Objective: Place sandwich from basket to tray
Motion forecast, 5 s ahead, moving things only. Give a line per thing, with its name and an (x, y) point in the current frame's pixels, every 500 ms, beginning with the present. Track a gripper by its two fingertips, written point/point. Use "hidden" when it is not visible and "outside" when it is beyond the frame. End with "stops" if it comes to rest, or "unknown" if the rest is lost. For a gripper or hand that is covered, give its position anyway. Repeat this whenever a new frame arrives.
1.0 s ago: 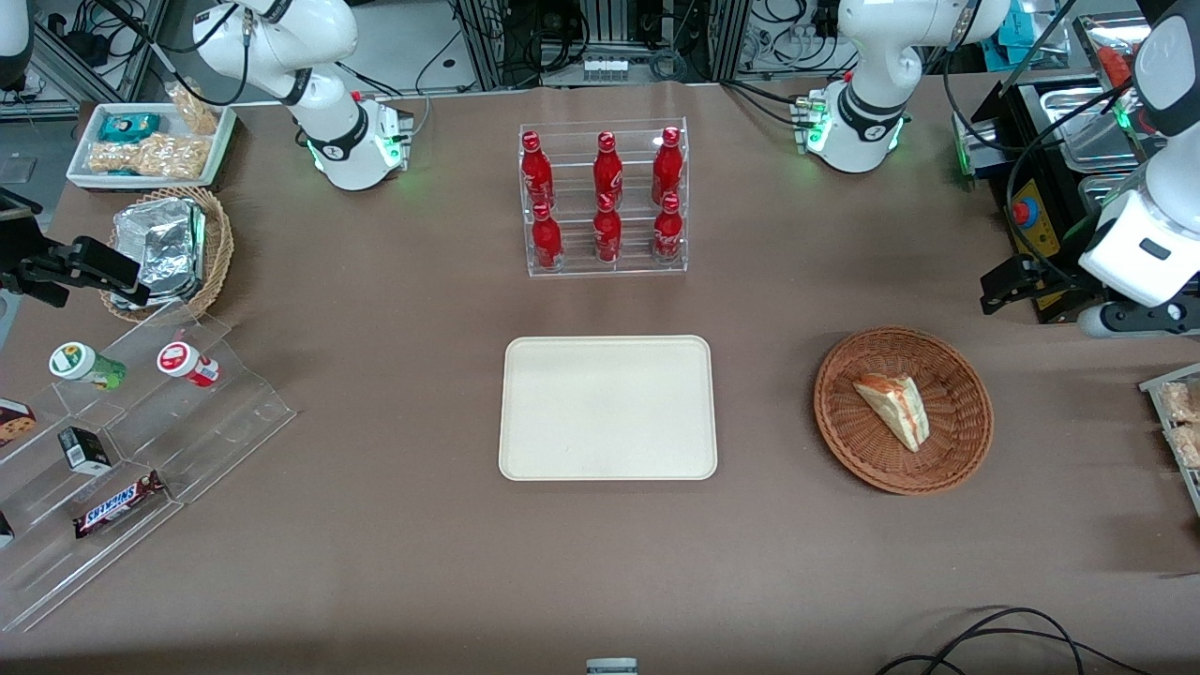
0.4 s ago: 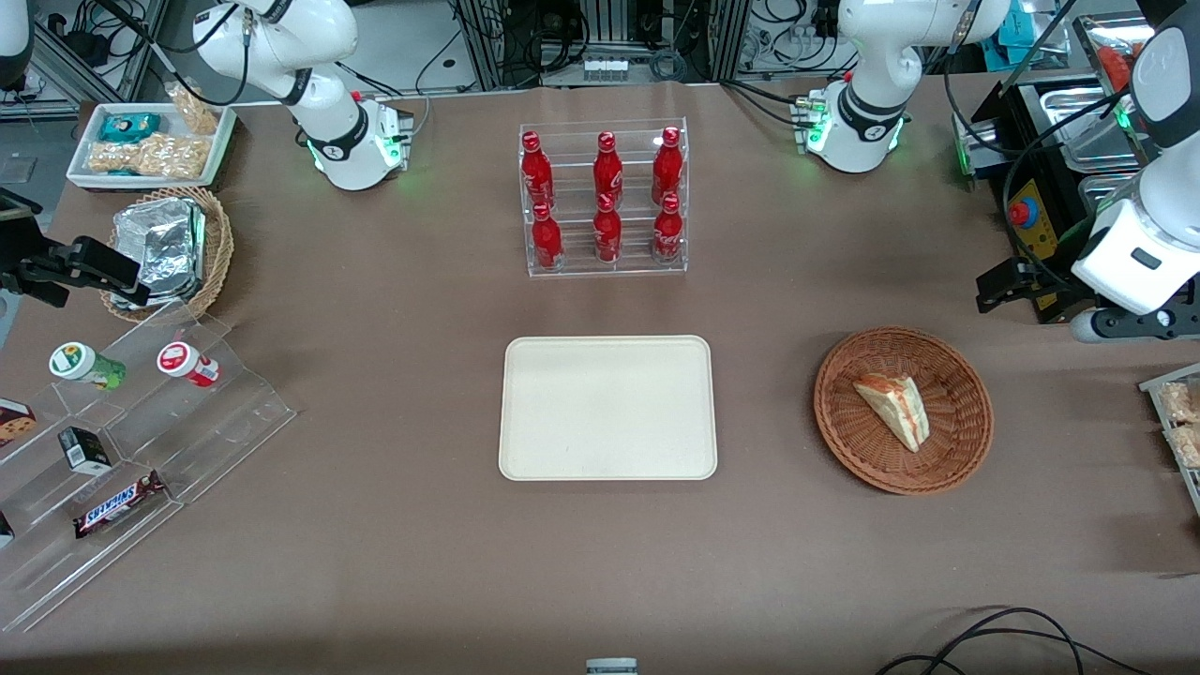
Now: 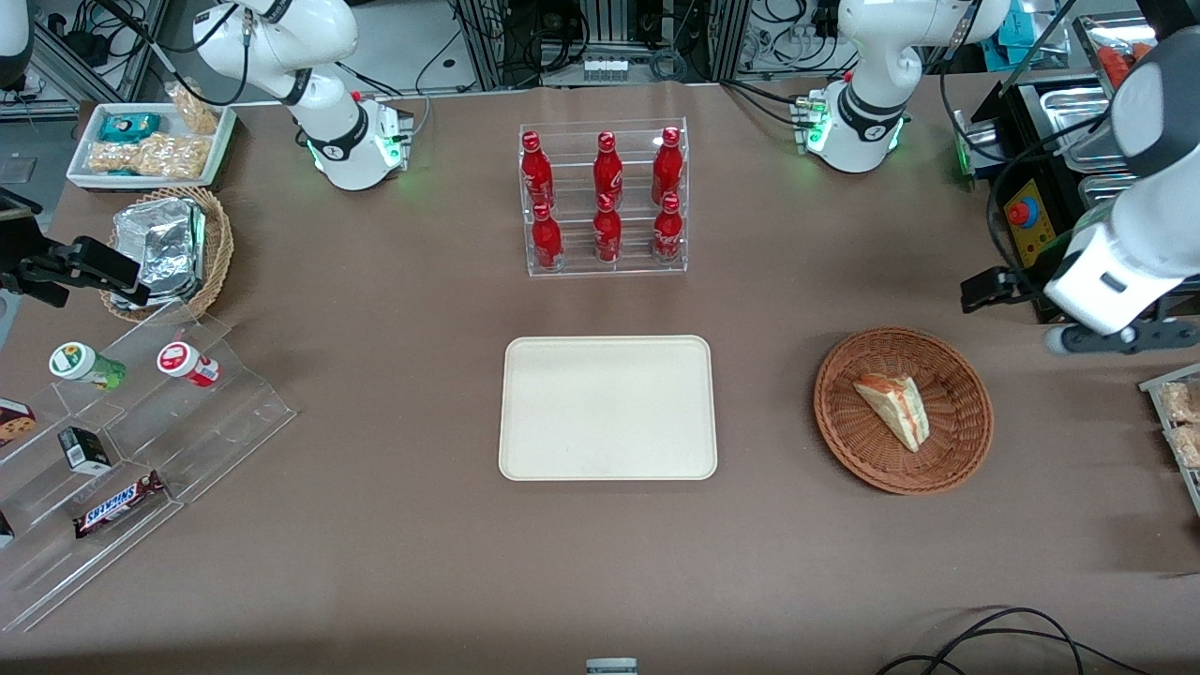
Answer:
wedge sandwich: (896, 407) (896, 407) (896, 407) (895, 405) (879, 395) (809, 392) (717, 402) (625, 412) (611, 412) stops
gripper: (966, 307)/(1036, 303) (919, 368)/(978, 363) (900, 406)/(937, 373) (893, 410)/(910, 383) (897, 386)/(903, 379) (804, 382)/(811, 378) (672, 396)/(680, 395) (624, 390)/(631, 389) (611, 397)/(619, 396) (595, 386)/(639, 379) (715, 363)/(775, 340)

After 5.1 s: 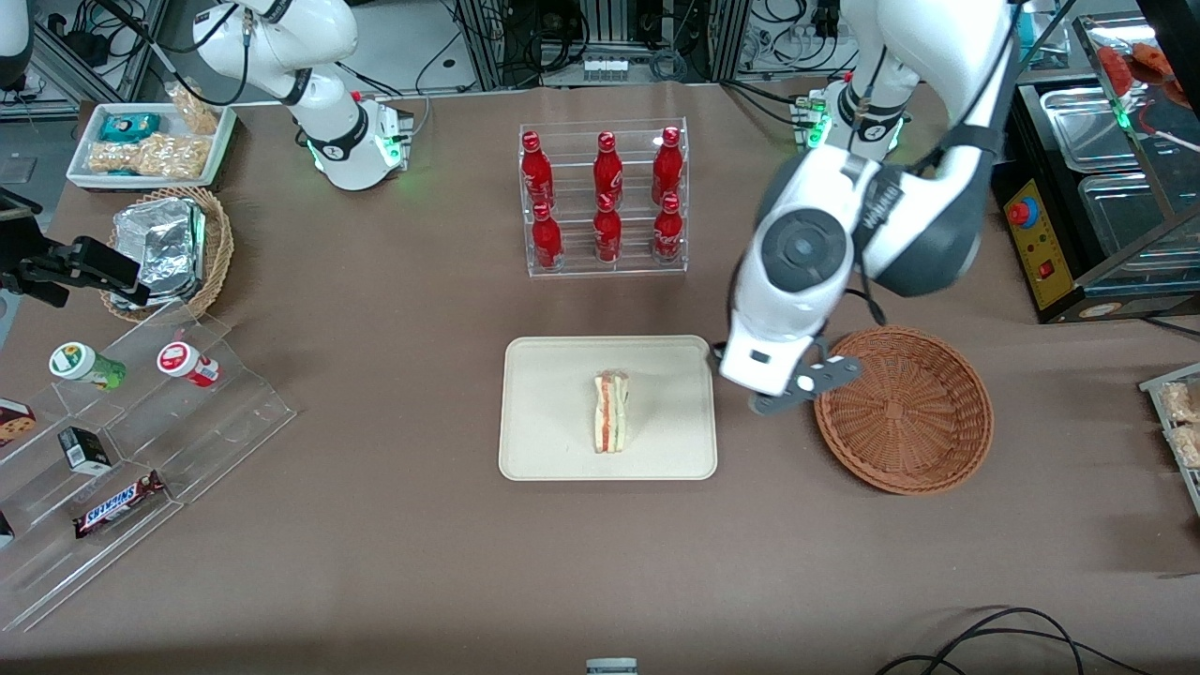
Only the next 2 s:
gripper: (732, 368)/(790, 344) (832, 361)/(891, 335) (927, 305)/(994, 288) (980, 276)/(1056, 278) (1018, 287)/(1095, 288)

